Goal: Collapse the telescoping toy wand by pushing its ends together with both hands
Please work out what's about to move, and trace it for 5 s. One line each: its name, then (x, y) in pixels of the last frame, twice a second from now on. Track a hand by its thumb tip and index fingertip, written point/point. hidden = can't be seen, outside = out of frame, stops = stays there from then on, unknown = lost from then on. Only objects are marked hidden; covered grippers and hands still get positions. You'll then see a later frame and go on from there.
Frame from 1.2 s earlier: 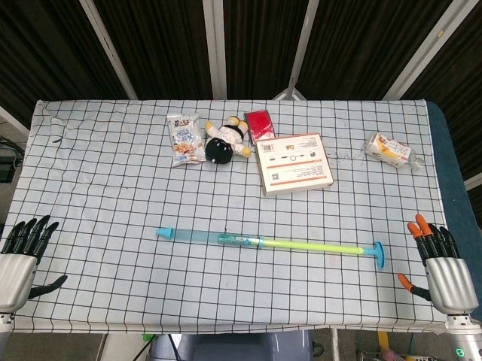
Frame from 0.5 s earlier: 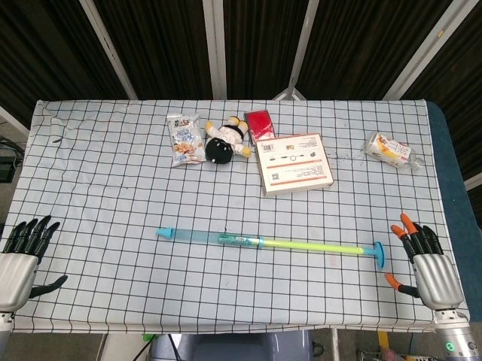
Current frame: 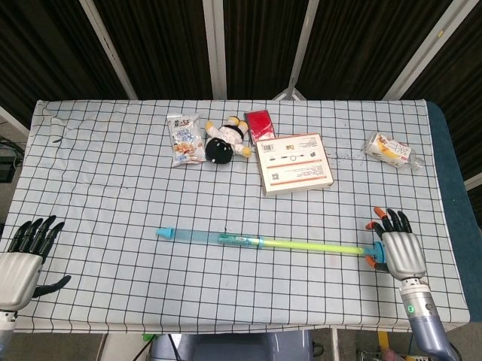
left hand: (70, 277)/(64, 223) (71, 277)/(65, 223) (72, 276)/(66, 222) (72, 276)/(66, 222) (77, 276)/(72, 222) (103, 260)/(103, 215) (137, 238)/(142, 208) (163, 236)/(166, 214) (167, 236)/(168, 219) (164, 234)/(165, 221) (163, 238)/(164, 224)
right hand: (367, 256)/(367, 227) (362, 258)/(363, 239) (359, 256)/(361, 243) (360, 256)/(362, 245) (358, 256)/(360, 246) (356, 254)/(357, 244) (356, 253)/(357, 243) (356, 252)/(358, 243) (356, 252)/(358, 242) (355, 251)/(357, 242) (350, 252)/(351, 241)

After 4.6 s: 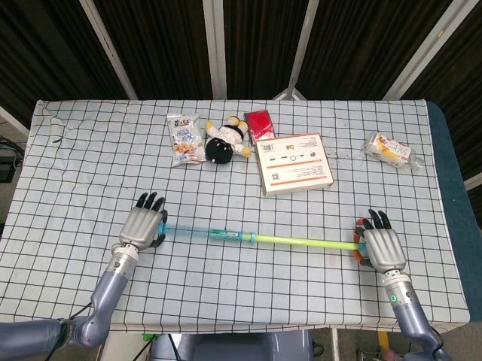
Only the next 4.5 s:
blue and green telescoping toy wand: (266, 239) (262, 241) (253, 241) (246, 241) (239, 244) (233, 244) (232, 243) (233, 246) stops
left hand: (163, 235)/(164, 222) (163, 238)/(163, 225) (160, 240)/(162, 226) (160, 241)/(161, 228) (163, 242)/(164, 228) (164, 242)/(165, 229) (165, 243)/(167, 230) (166, 250)/(171, 221) (160, 256)/(167, 213) (121, 270)/(125, 218)
right hand: (355, 251)/(356, 241) (349, 252)/(349, 241) (331, 251)/(332, 241) (316, 251)/(316, 241) (302, 254)/(302, 244) (290, 254)/(289, 244) (287, 253)/(287, 242) (291, 249)/(284, 222) (312, 247)/(304, 209) (366, 256)/(367, 214)

